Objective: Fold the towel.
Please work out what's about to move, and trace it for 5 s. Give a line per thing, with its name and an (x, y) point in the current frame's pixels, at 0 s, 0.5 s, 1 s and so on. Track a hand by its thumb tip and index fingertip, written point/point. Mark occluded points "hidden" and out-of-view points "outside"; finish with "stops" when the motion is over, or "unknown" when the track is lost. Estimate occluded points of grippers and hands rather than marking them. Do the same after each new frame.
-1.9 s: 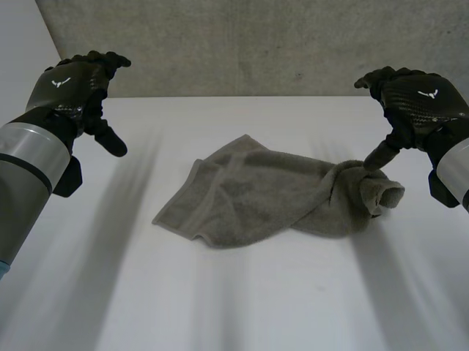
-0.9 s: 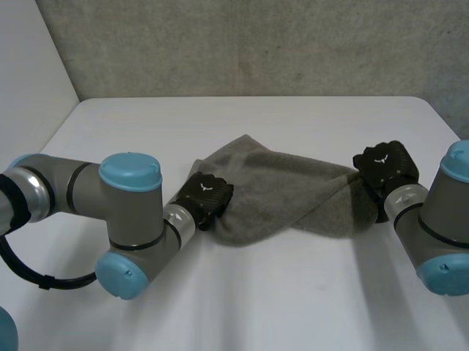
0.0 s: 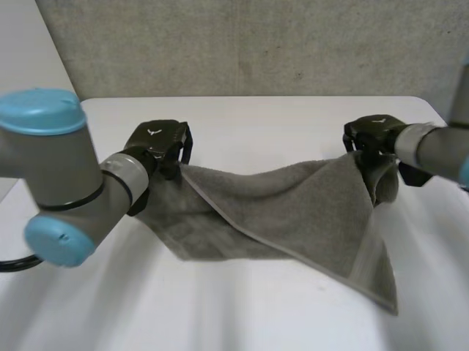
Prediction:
gray towel: (273, 215) (260, 212) (252, 210) (255, 171) (250, 126) (238, 119) (257, 149) (273, 170) (273, 170) (272, 166) (271, 163)
left robot hand: (173, 175)/(185, 161) (154, 166)/(163, 153) (147, 162)/(155, 149) (118, 110)/(127, 94) (96, 54)/(105, 38) (110, 82)/(118, 68) (124, 159)/(135, 144) (145, 183)/(161, 143) (161, 186)/(184, 128) (168, 190)/(193, 132) (183, 202)/(209, 148)
right robot hand: (364, 162)/(349, 149) (357, 231)/(333, 182) (349, 263)/(323, 215) (376, 167)/(354, 139) (393, 58)/(376, 39) (361, 84)/(344, 63) (349, 184)/(326, 151) (351, 236)/(326, 195) (345, 242)/(325, 209) (346, 224)/(329, 199) (348, 199)/(332, 176)

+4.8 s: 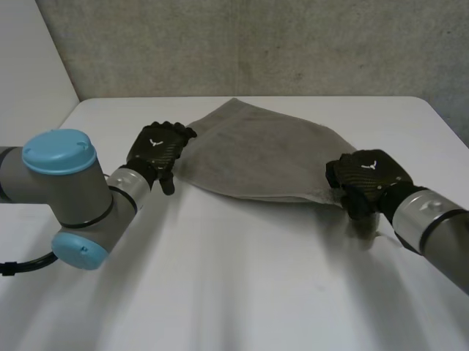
gray towel: (270, 161) (271, 167) (286, 183) (284, 187) (257, 207) (218, 31) (232, 163) (236, 169) stops
left robot hand: (169, 192)/(194, 135) (204, 218)/(230, 168) (213, 203)/(226, 181) (150, 143)/(160, 128) (138, 154)/(147, 140) (79, 35)/(88, 13) (134, 197)/(142, 175) (135, 192)/(146, 170) (134, 190)/(147, 167) (134, 191)/(147, 168) (135, 204)/(145, 180)
right robot hand: (350, 208)/(333, 185) (344, 184)/(330, 162) (351, 174)/(337, 150) (371, 154)/(357, 136) (367, 167)/(346, 153) (378, 23)/(363, 0) (331, 194)/(316, 178) (342, 214)/(321, 182) (348, 234)/(325, 195) (351, 224)/(333, 195) (371, 203)/(356, 177)

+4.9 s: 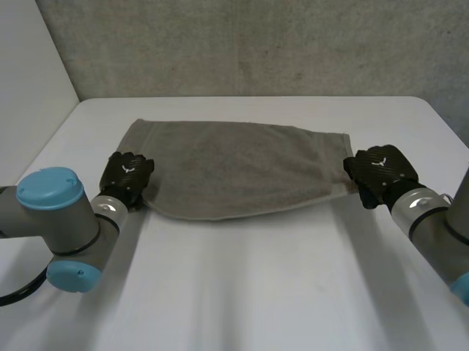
gray towel: (237, 169) (245, 165) (247, 165) (252, 171) (252, 196) (257, 195) (259, 194) (257, 195) (254, 197) (252, 199) (249, 198)
left robot hand: (138, 205)/(147, 181) (123, 196)/(134, 174) (119, 197)/(130, 180) (84, 167)/(96, 155) (102, 171)/(113, 158) (131, 169)/(148, 125) (131, 187)/(151, 131) (141, 187)/(163, 127) (155, 180)/(178, 118) (169, 174)/(193, 109) (188, 193)/(211, 130)
right robot hand: (367, 204)/(351, 177) (389, 197)/(377, 176) (395, 195)/(384, 175) (423, 184)/(403, 162) (411, 191)/(390, 167) (393, 188)/(379, 144) (389, 214)/(370, 164) (358, 214)/(334, 164) (320, 206)/(292, 154) (281, 198)/(249, 144) (304, 195)/(281, 157)

